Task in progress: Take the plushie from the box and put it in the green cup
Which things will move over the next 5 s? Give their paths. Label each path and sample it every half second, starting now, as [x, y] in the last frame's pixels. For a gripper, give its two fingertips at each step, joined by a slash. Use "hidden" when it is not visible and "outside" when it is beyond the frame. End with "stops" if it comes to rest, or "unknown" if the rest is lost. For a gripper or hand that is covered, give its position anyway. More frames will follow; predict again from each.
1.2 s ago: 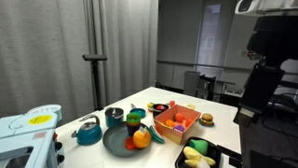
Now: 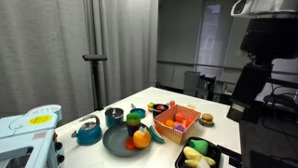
robot gripper: [230, 117]/[237, 121] [201, 97]/[211, 102] [188, 92]/[205, 95] [183, 91]/[204, 94] [175, 91]/[198, 94] [173, 96]/[195, 96] [174, 101]/[195, 100] [174, 105]/[194, 105] [174, 109]/[193, 109] [171, 116]/[190, 117] [168, 124]/[186, 124]

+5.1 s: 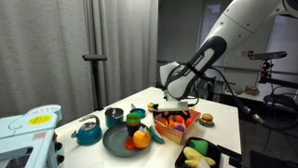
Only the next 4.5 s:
purple plushie: [178, 130] [177, 131] [175, 131] [172, 128] [162, 113] [153, 101] [141, 103] [137, 103] [134, 109] [133, 112]
robot gripper: [168, 125]/[186, 126] [165, 130]/[180, 131] [167, 130]/[176, 131] [169, 126]/[171, 126] [161, 111]/[163, 112] [153, 98]/[154, 99] [141, 100]/[143, 101] [137, 101]/[138, 102] [132, 105]/[137, 105] [130, 106]/[138, 105]

